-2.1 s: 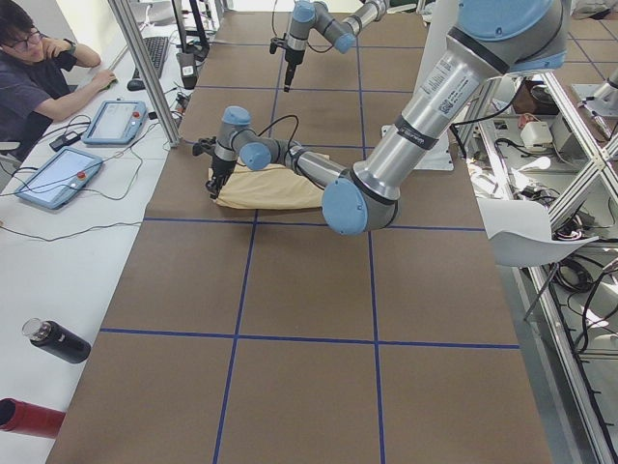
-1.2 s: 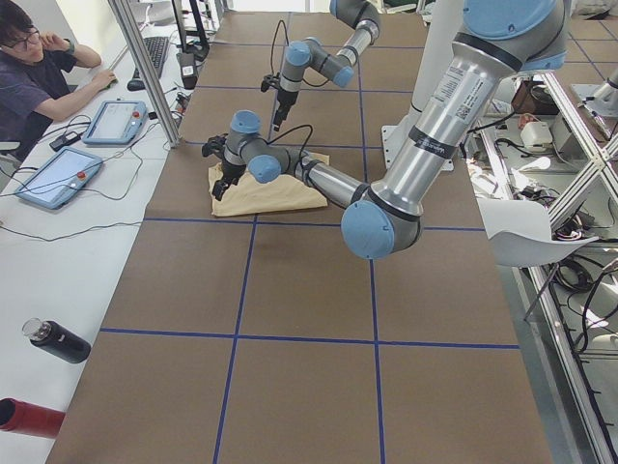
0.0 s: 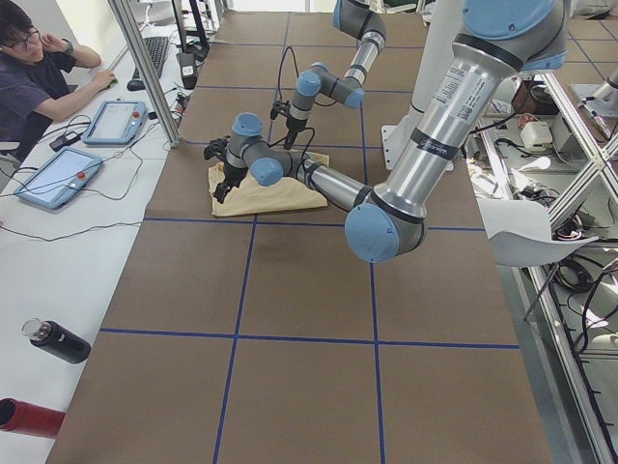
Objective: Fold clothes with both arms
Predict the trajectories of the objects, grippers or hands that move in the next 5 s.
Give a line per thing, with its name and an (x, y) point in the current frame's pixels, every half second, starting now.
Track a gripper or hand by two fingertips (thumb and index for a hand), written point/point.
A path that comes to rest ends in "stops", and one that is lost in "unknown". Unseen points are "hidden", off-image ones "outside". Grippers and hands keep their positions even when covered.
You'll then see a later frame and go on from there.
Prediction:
pale yellow shirt: (268, 187) (268, 187) (272, 181) (283, 166) (294, 151) (298, 145) stops
robot's right gripper: (287, 154)/(289, 147) (288, 153)/(289, 149) (285, 147)/(285, 146) (297, 125)/(297, 125) (320, 117)/(320, 116) (322, 119)/(323, 115) (328, 129)/(331, 116) (338, 136)/(338, 124) (345, 137)/(343, 130) (345, 133)/(345, 132) (344, 126)/(344, 126)

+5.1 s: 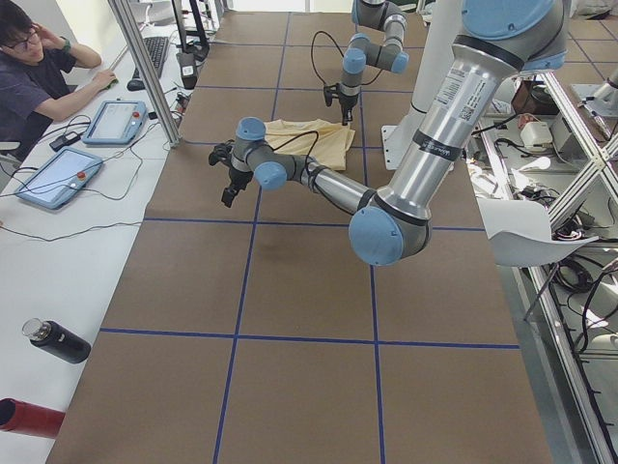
hand on the left: (38, 40)/(28, 28) (38, 40)/(28, 28) (38, 40)/(28, 28) (38, 40)/(28, 28) (37, 39)/(27, 28) (36, 38)/(26, 27) (36, 37)/(26, 27) (43, 32)/(37, 23) (64, 25)/(64, 17) (90, 29)/(92, 24) (91, 34)/(93, 29)
robot's left gripper: (228, 206)/(242, 190) (229, 206)/(242, 190) (235, 199)/(248, 182) (279, 176)/(286, 155) (328, 168)/(329, 147) (345, 167)/(344, 151) (344, 167)/(344, 157) (344, 168)/(344, 161) stops
robot's right gripper: (345, 125)/(345, 124) (356, 129)/(356, 122) (339, 123)/(340, 109) (324, 101)/(325, 89) (325, 93)/(326, 84) (324, 92)/(325, 83) (324, 93)/(325, 84) (324, 93)/(325, 84) (322, 97)/(324, 88) (323, 114)/(330, 104) (328, 124)/(334, 115)

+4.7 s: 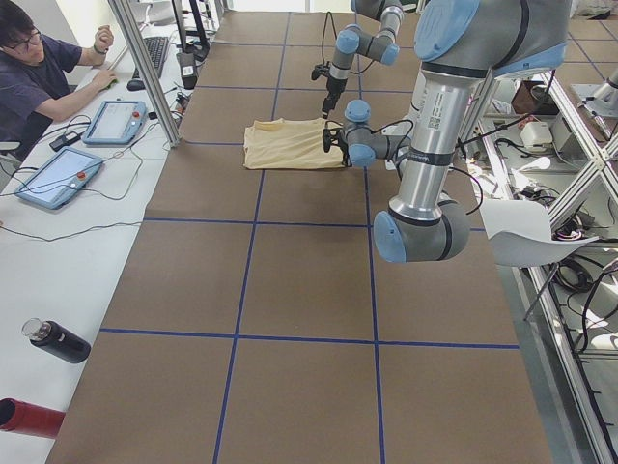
hand on the left: (99, 31)/(102, 26) (86, 36)/(87, 31) (73, 41)/(72, 35) (59, 45)/(57, 40) (63, 46)/(61, 38) (68, 46)/(65, 35) (72, 45)/(68, 33) (74, 41)/(69, 30) (76, 37)/(69, 27) (72, 39)/(66, 31) (68, 41)/(62, 34)
hand on the right: (110, 72)/(117, 78) (110, 72)/(117, 78) (110, 72)/(117, 78) (110, 72)/(117, 78) (110, 72)/(117, 78) (110, 72)/(118, 78) (106, 70)/(114, 75) (90, 61)/(96, 60) (74, 51)/(78, 45) (63, 48)/(68, 42) (52, 46)/(59, 38)
robot's left gripper: (345, 164)/(345, 163) (344, 164)/(344, 163) (344, 164)/(344, 163) (344, 163)/(344, 163) (345, 163)/(345, 162) (345, 163)/(345, 162) (345, 163)/(345, 162) (345, 162)/(345, 162) (347, 152)/(347, 151) (358, 140)/(358, 139) (336, 142)/(336, 141)
robot's right gripper: (325, 119)/(332, 110) (329, 124)/(335, 117) (332, 126)/(336, 120) (333, 127)/(337, 122) (335, 128)/(338, 122) (335, 128)/(339, 123) (336, 128)/(338, 125) (337, 126)/(337, 126) (341, 120)/(341, 120) (350, 109)/(350, 109) (328, 108)/(328, 108)

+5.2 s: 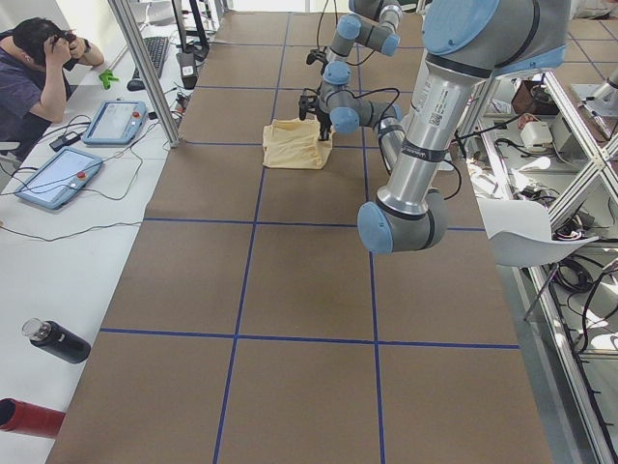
hand on the left: (67, 42)/(60, 36) (64, 29)/(61, 21) (61, 18)/(62, 8) (62, 28)/(58, 20) (64, 37)/(54, 31) (65, 37)/(55, 31) outside outside outside (60, 34)/(46, 28) (58, 30)/(44, 22)
hand on the right: (47, 44)/(54, 37) (41, 44)/(47, 37) (34, 44)/(39, 37) (30, 42)/(35, 35) (26, 41)/(32, 33) (26, 42)/(32, 34) (27, 42)/(33, 32) (28, 41)/(34, 30) (30, 42)/(35, 31) (32, 43)/(37, 33) (29, 41)/(33, 29)
robot's left gripper: (320, 140)/(320, 139) (291, 139)/(291, 139) (272, 150)/(272, 150) (262, 160)/(265, 149) (259, 170)/(268, 152) (259, 172)/(268, 155) stops
robot's right gripper: (317, 105)/(317, 104) (297, 103)/(297, 103) (281, 112)/(281, 112) (272, 115)/(276, 111) (284, 129)/(292, 118) (297, 147)/(304, 137) (285, 142)/(289, 136) (270, 134)/(273, 128) (254, 135)/(256, 129) (275, 131)/(278, 124) (284, 131)/(286, 123)

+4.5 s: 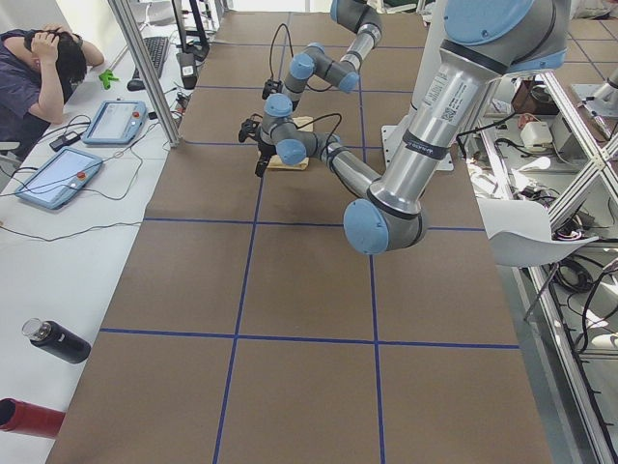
hand on the left: (60, 34)/(46, 28) (58, 30)/(44, 22) (56, 26)/(41, 16) outside outside outside outside outside outside outside (42, 25)/(27, 20)
hand on the right: (32, 44)/(38, 33) (28, 41)/(32, 28) (25, 38)/(27, 24) (26, 38)/(29, 24) (29, 39)/(32, 24) (27, 40)/(30, 25) (25, 41)/(28, 26) (25, 41)/(28, 26) (19, 42)/(23, 28) (11, 43)/(16, 30) (6, 44)/(11, 33)
robot's left gripper: (260, 176)/(269, 158) (261, 176)/(269, 158) (261, 177)/(270, 159) (261, 178)/(270, 160) (261, 178)/(270, 160) (261, 178)/(270, 160) (263, 177)/(272, 159) (272, 173)/(281, 155) (259, 182)/(273, 165) (228, 219)/(249, 203) (232, 283)/(252, 259)
robot's right gripper: (276, 131)/(279, 124) (284, 131)/(286, 123) (290, 132)/(288, 125) (291, 131)/(288, 126) (280, 122)/(280, 122) (264, 124)/(264, 124) (259, 127)/(257, 120) (266, 114)/(264, 100) (277, 83)/(276, 70) (284, 44)/(280, 33) (306, 14)/(301, 4)

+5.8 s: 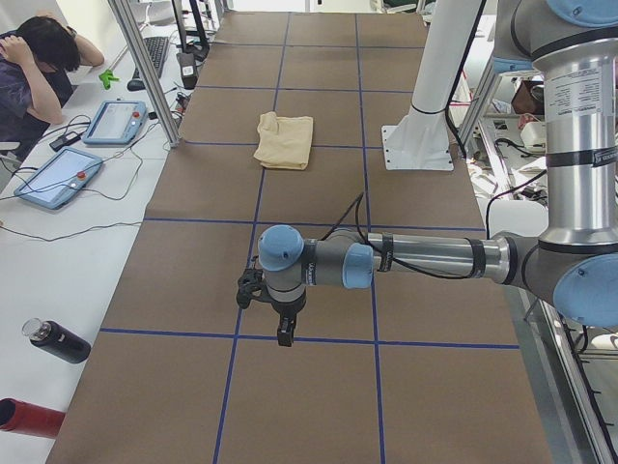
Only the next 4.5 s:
hand on the left: (48, 20)/(37, 14) (49, 24)/(38, 18) (50, 28)/(39, 22) (50, 32)/(40, 26) (47, 34)/(38, 28) (44, 36)/(35, 30) stops
hand on the right: (3, 48)/(4, 40) (10, 47)/(14, 40) (17, 46)/(24, 40) (22, 44)/(31, 39) stops
robot's left gripper: (288, 340)/(295, 307) (291, 331)/(297, 297) (285, 322)/(292, 289) stops

